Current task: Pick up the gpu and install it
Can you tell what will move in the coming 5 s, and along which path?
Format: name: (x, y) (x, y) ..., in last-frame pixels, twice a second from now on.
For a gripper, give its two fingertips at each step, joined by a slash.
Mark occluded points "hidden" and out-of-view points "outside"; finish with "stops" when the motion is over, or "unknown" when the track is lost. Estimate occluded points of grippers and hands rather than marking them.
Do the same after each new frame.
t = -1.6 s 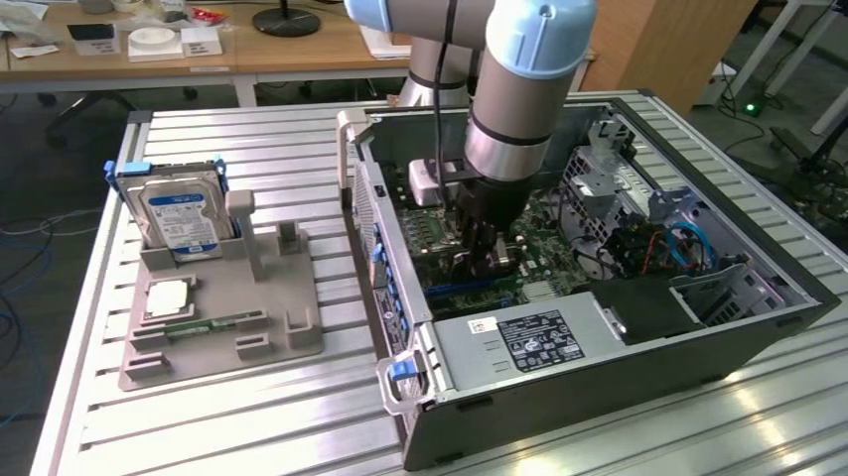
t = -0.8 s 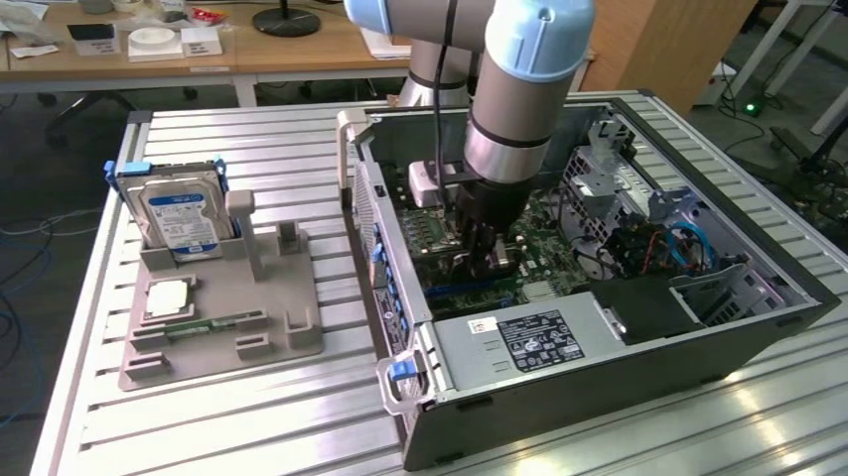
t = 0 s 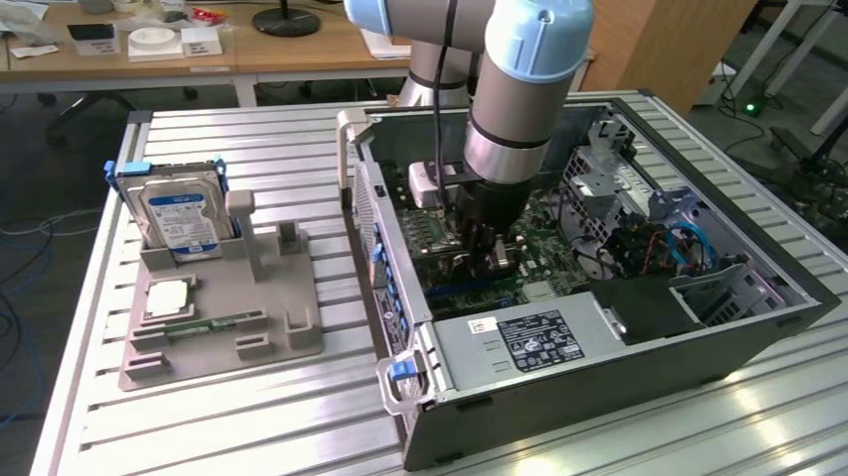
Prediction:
gripper: (466, 269)/(471, 281) (466, 270)/(471, 281) (466, 270)/(470, 281) (466, 271)/(470, 283) (466, 272)/(470, 283) (465, 275)/(469, 286) (464, 275)/(469, 286) (464, 275)/(469, 286) (464, 271)/(470, 287) (467, 262)/(473, 278) (470, 251)/(477, 267)

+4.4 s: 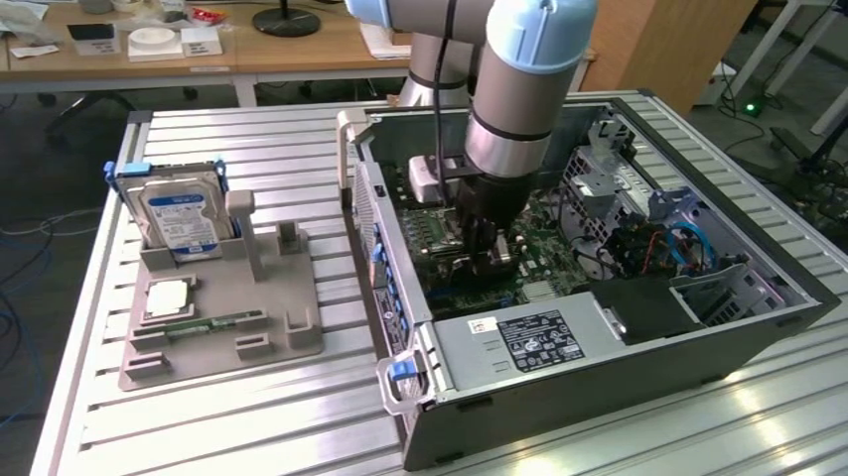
gripper: (466, 264)/(472, 280) (469, 254)/(476, 269) (473, 243)/(479, 258) (474, 242)/(479, 253) (477, 248)/(477, 248) (477, 248)/(477, 248) (477, 248)/(477, 248) (477, 248)/(477, 248) (471, 249)/(471, 249) (461, 250)/(461, 250) (453, 251)/(453, 251)

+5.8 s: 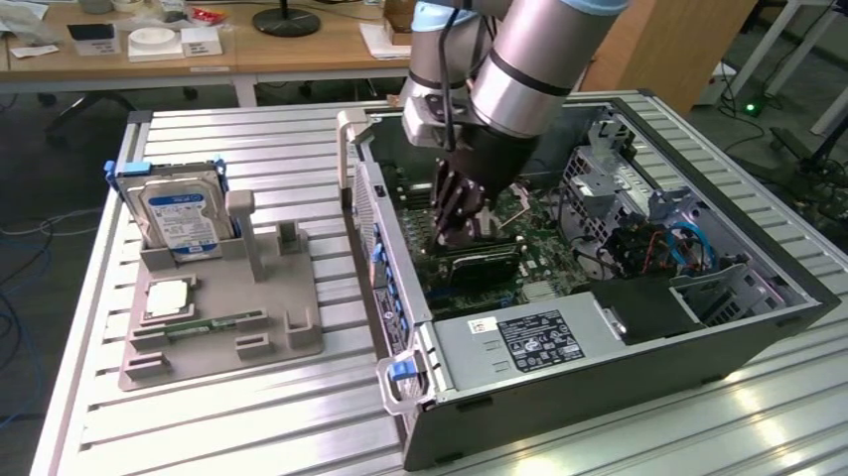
gripper: (434, 252)/(434, 252) (422, 251)/(422, 251) (417, 251)/(417, 251) (410, 253)/(410, 253) (411, 257)/(411, 257) (413, 260)/(413, 260) (416, 259)/(416, 259) (421, 258)/(421, 258) (428, 258)/(428, 258) stops

